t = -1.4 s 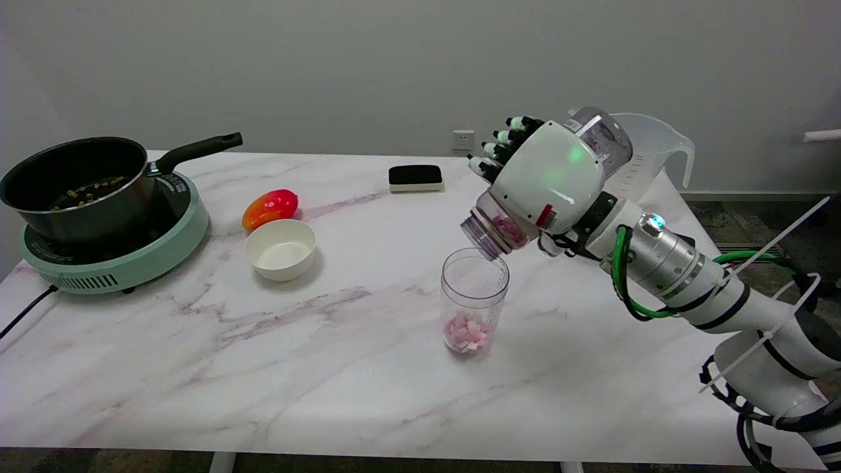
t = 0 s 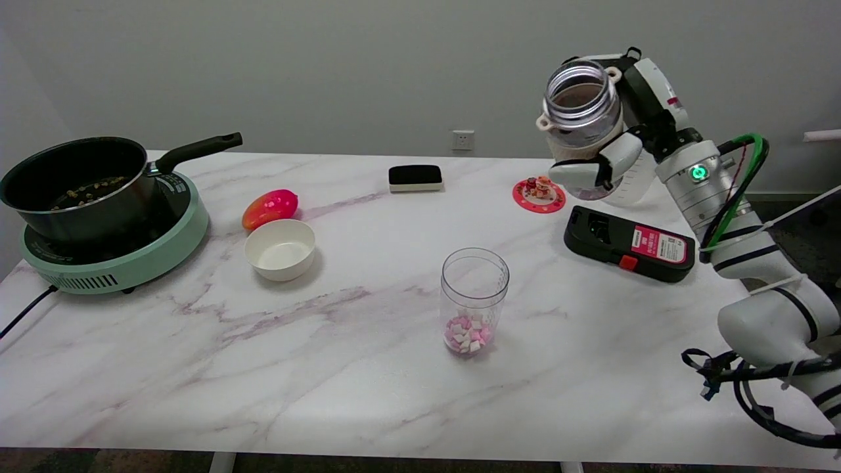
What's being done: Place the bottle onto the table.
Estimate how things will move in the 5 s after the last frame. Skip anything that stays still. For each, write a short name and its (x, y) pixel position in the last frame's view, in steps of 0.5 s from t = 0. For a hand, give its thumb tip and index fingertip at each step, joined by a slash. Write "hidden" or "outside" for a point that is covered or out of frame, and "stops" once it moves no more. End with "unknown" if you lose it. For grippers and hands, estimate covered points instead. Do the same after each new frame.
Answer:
translucent purple bottle with beige band: (585, 133) (555, 147) (524, 162) (491, 173) (466, 183) (470, 191) (476, 194) (480, 195) (483, 197) (486, 200) (490, 198)
five-fingered robot hand: (552, 172)/(555, 95) (532, 171)/(531, 111) (511, 171)/(507, 127) (476, 186)/(474, 138) (449, 199)/(449, 149) (451, 204)/(453, 156) (455, 207)/(458, 160) (458, 205)/(460, 157) (464, 206)/(462, 151) (469, 208)/(464, 146) (470, 215)/(468, 145)

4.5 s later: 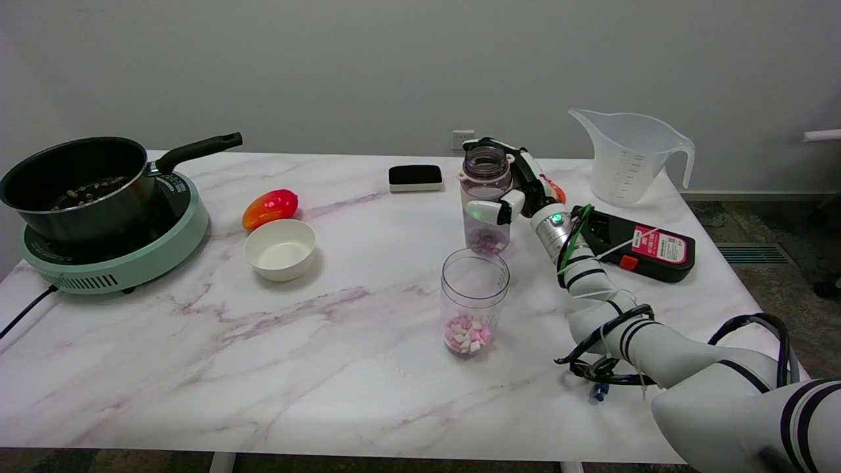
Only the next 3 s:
five-fingered robot hand: (469, 208)/(464, 146) (470, 215)/(468, 145) (505, 221)/(495, 129) (548, 227)/(547, 130) (578, 209)/(589, 120) (599, 183)/(614, 110) (610, 175)/(622, 109)

